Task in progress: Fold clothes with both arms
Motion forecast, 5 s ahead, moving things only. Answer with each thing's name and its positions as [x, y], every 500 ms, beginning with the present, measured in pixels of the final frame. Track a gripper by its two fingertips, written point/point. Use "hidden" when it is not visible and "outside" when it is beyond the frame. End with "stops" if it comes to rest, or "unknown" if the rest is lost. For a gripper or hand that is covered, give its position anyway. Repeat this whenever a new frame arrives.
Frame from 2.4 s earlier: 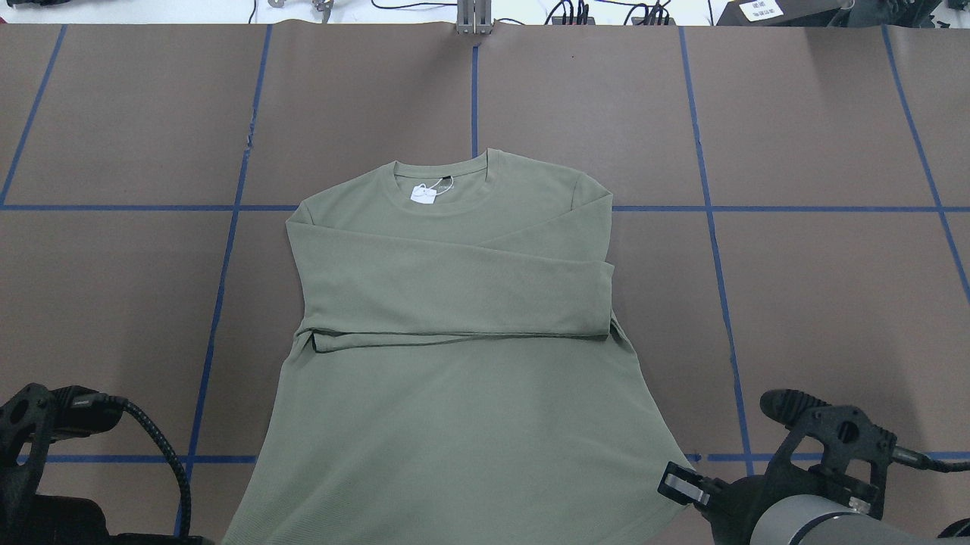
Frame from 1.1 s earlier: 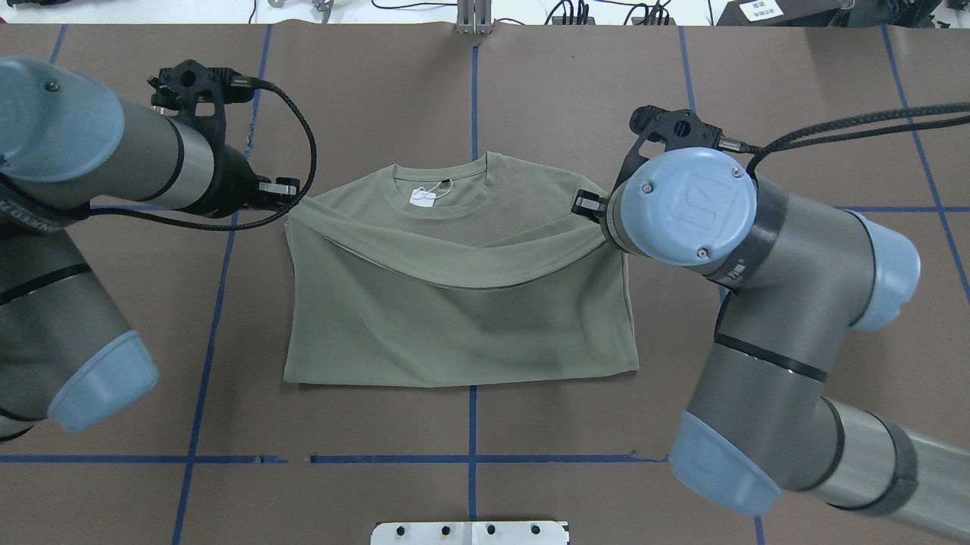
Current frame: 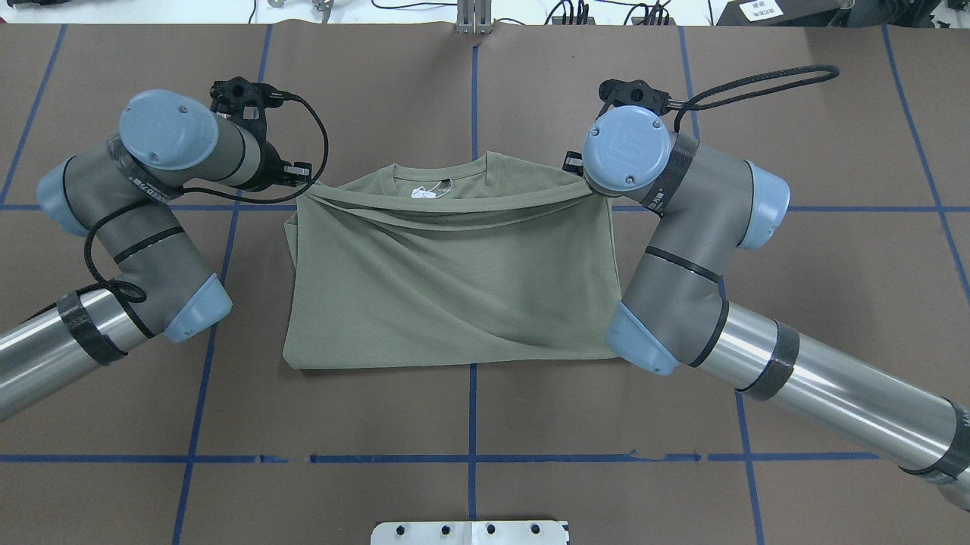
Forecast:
olive green shirt: [458, 269] [458, 269] [458, 269] [458, 269] [458, 269] [458, 269] [458, 269] [458, 269] [458, 269] [448, 261] [418, 249]
robot's left gripper: [292, 180]/[293, 180] [297, 182]/[298, 182] [303, 188]/[305, 188] [285, 204]/[325, 211] [254, 284]/[307, 295] [266, 327]/[312, 329] [277, 332]/[314, 332] [291, 349]/[321, 349] [311, 356]/[313, 356] [281, 322]/[282, 322] [222, 232]/[224, 232]
robot's right gripper: [605, 179]/[606, 179] [616, 172]/[616, 172] [618, 171]/[620, 171] [597, 174]/[625, 179] [591, 175]/[648, 184] [590, 175]/[648, 185] [590, 175]/[647, 184] [590, 175]/[647, 185] [590, 176]/[647, 185] [587, 179]/[645, 188] [583, 184]/[640, 193]

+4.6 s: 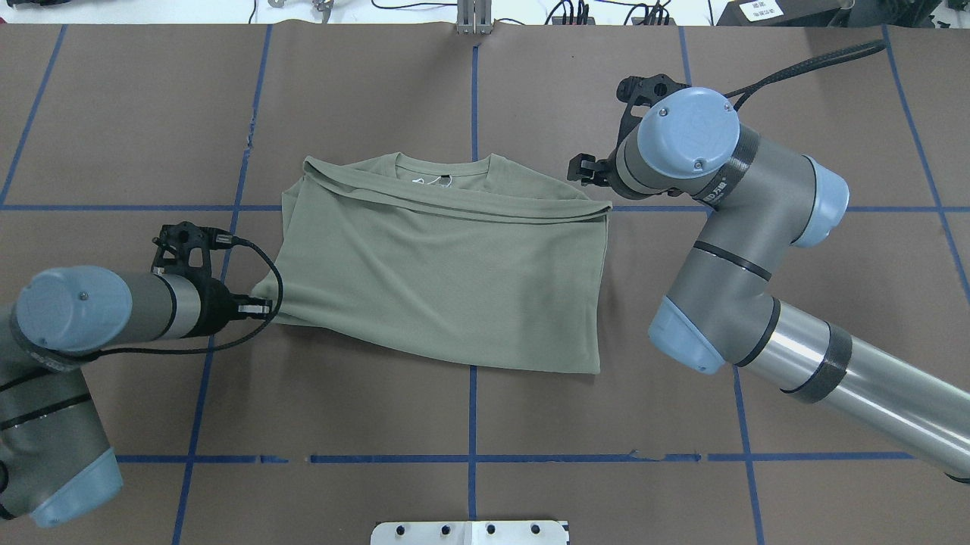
olive green shirt: [446, 259] [409, 245] [368, 207] [350, 198] [349, 197] [349, 197] [349, 197] [349, 197] [351, 198] [355, 201] [406, 250]
robot's left gripper: [266, 306]/[267, 306] [225, 205]/[227, 205] [233, 107]/[235, 107] [217, 76]/[228, 80] [201, 100]/[246, 116] [198, 115]/[246, 129] [201, 119]/[248, 133] [201, 121]/[248, 134] [202, 122]/[249, 136] [205, 125]/[252, 139] [207, 128]/[255, 142]
robot's right gripper: [586, 180]/[644, 189] [581, 185]/[639, 194] [576, 187]/[634, 195] [557, 197]/[614, 206] [486, 196]/[537, 214] [459, 203]/[496, 222] [458, 220]/[489, 236] [456, 235]/[483, 247] [460, 244]/[478, 252] [477, 251]/[478, 252] [526, 323]/[527, 323]

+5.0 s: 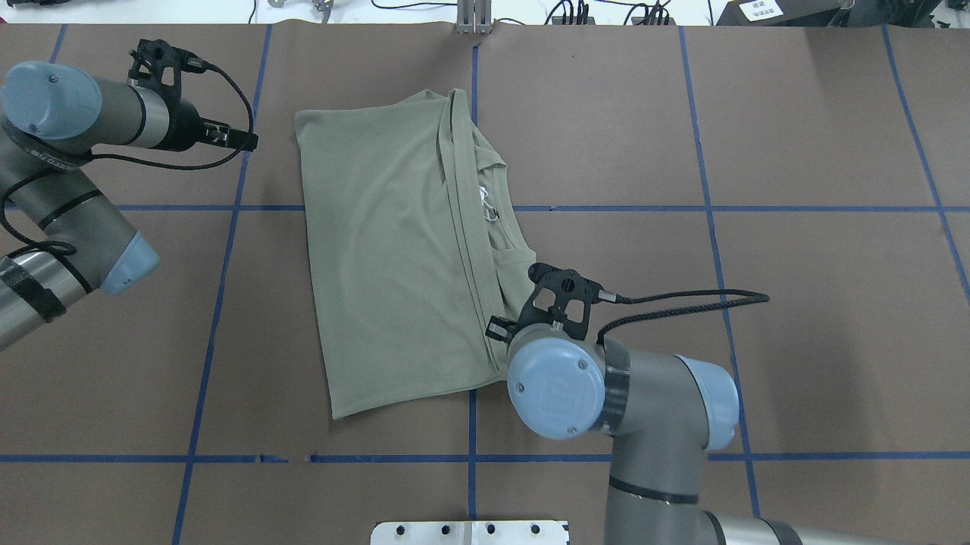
olive green shirt: [411, 254] [434, 287] stops
robot's left gripper: [208, 128]/[255, 142] [211, 129]/[258, 144] [215, 131]/[262, 146] [214, 133]/[261, 147] [217, 136]/[263, 150] [218, 139]/[265, 152] [220, 143]/[266, 157] [218, 146]/[264, 159] [215, 148]/[261, 161] stops
robot's right gripper: [528, 329]/[529, 330] [541, 386]/[543, 386] [520, 376]/[561, 383] [479, 353]/[539, 353] [484, 367]/[534, 359] [497, 368]/[532, 361] [491, 371]/[525, 364] [490, 380]/[520, 373] [498, 382]/[522, 376] [506, 379]/[518, 376] [508, 376]/[521, 374]

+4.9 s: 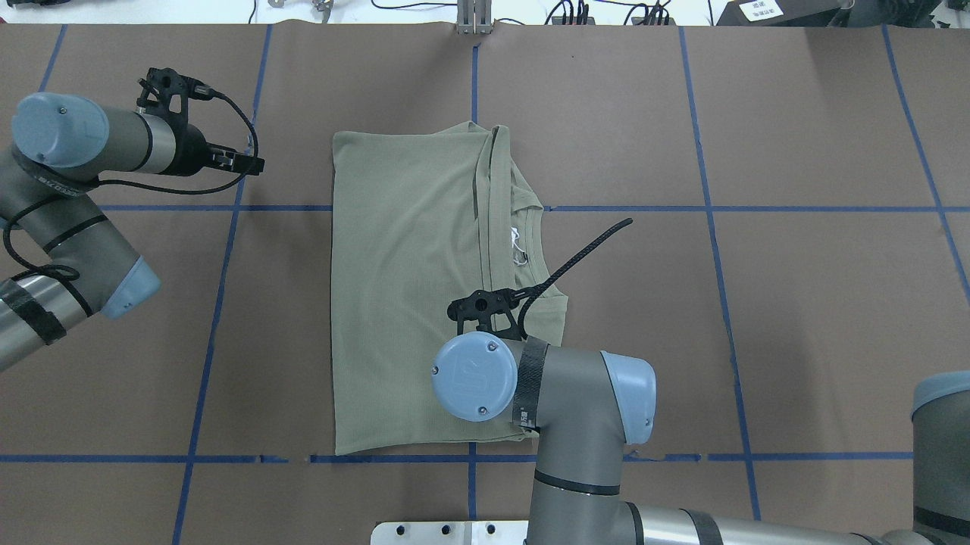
robot's left gripper: [216, 152]/[262, 166] [216, 158]/[261, 172] [217, 158]/[261, 173] [218, 159]/[262, 173] [219, 159]/[263, 173] [241, 173]/[285, 183] [259, 268]/[307, 271] [300, 376]/[347, 357] [337, 416]/[369, 393] [349, 441]/[382, 419] [351, 454]/[384, 432]
robot's right gripper: [507, 377]/[520, 374] [521, 372]/[522, 372] [532, 369]/[533, 369] [583, 375]/[584, 375] [565, 379]/[592, 377] [525, 342]/[586, 341] [556, 333]/[614, 345] [576, 311]/[627, 338] stops

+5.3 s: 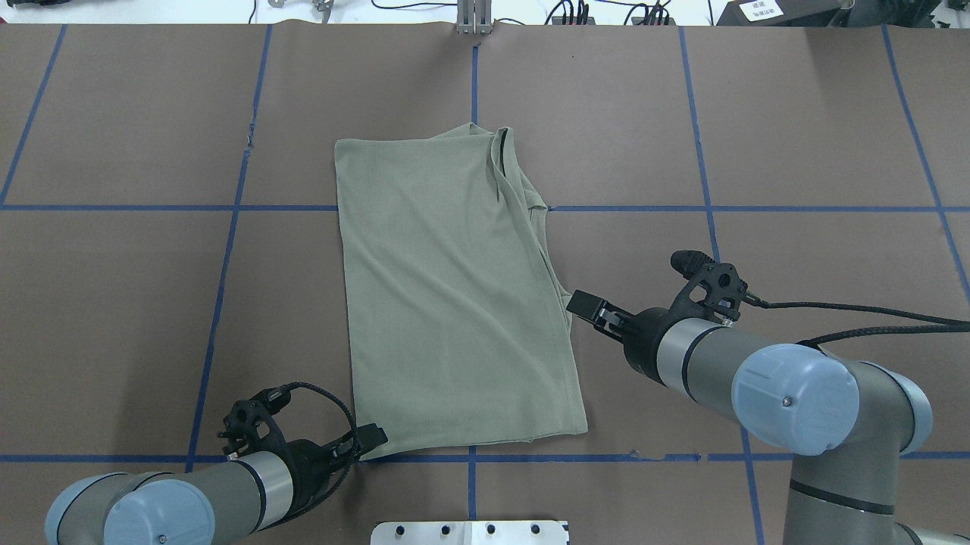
olive green shirt: [452, 295] [452, 295] [452, 295] [452, 295] [452, 295] [452, 295] [452, 295] [452, 295] [452, 295] [450, 310] [450, 331]
robot's left gripper: [351, 455]/[385, 434] [358, 449]/[387, 430] [365, 446]/[391, 430] [381, 437]/[383, 435] [383, 436]/[386, 434] [384, 436]/[386, 435] [384, 436]/[387, 435] [384, 436]/[387, 434] [385, 435]/[387, 434] [378, 443]/[381, 442] [341, 458]/[345, 457]
robot's right gripper: [573, 305]/[623, 333] [574, 305]/[623, 334] [574, 305]/[623, 334] [565, 315]/[612, 346] [528, 364]/[573, 397] [525, 387]/[569, 419] [522, 387]/[563, 417] [524, 389]/[548, 408] [529, 391]/[532, 394] [524, 394]/[527, 397] [541, 419]/[544, 422]

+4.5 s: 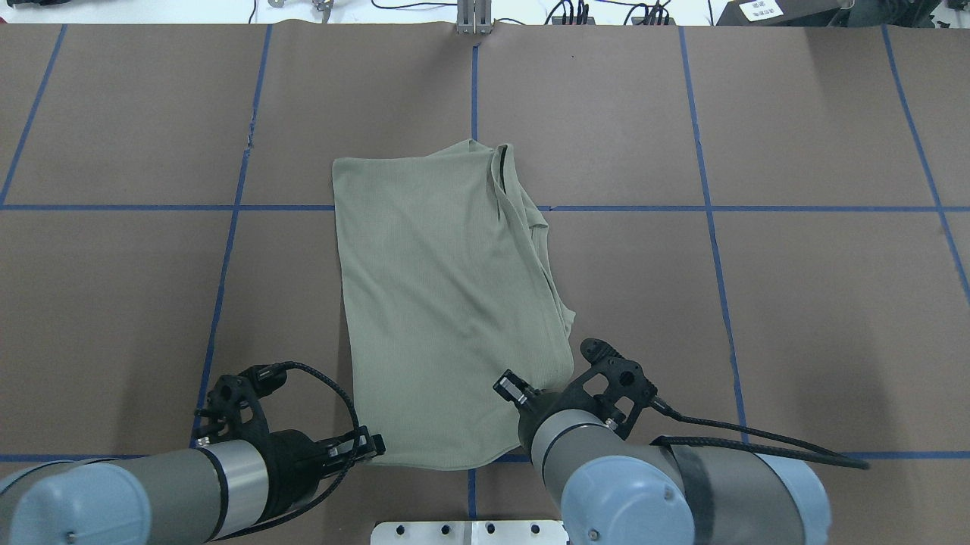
olive green shirt: [450, 309] [450, 330] [448, 337] [445, 319] [444, 315] [444, 315] [444, 315] [444, 315] [444, 315] [441, 311] [436, 303]
robot's left gripper: [379, 442]/[382, 441] [341, 459]/[345, 458] [371, 387]/[375, 385] [355, 289]/[359, 288] [362, 268]/[366, 267] [365, 268]/[368, 267] [361, 265]/[364, 264] [358, 265]/[361, 264] [354, 258]/[357, 257] [339, 250]/[342, 249] [306, 231]/[341, 229]
robot's right gripper: [524, 393]/[527, 395] [541, 419]/[545, 422] [511, 358]/[515, 361] [497, 278]/[500, 280] [481, 253]/[484, 256] [475, 240]/[478, 243] [487, 235]/[489, 237] [484, 229]/[494, 235] [471, 218]/[498, 237] [441, 211]/[493, 242] [434, 234]/[488, 264]

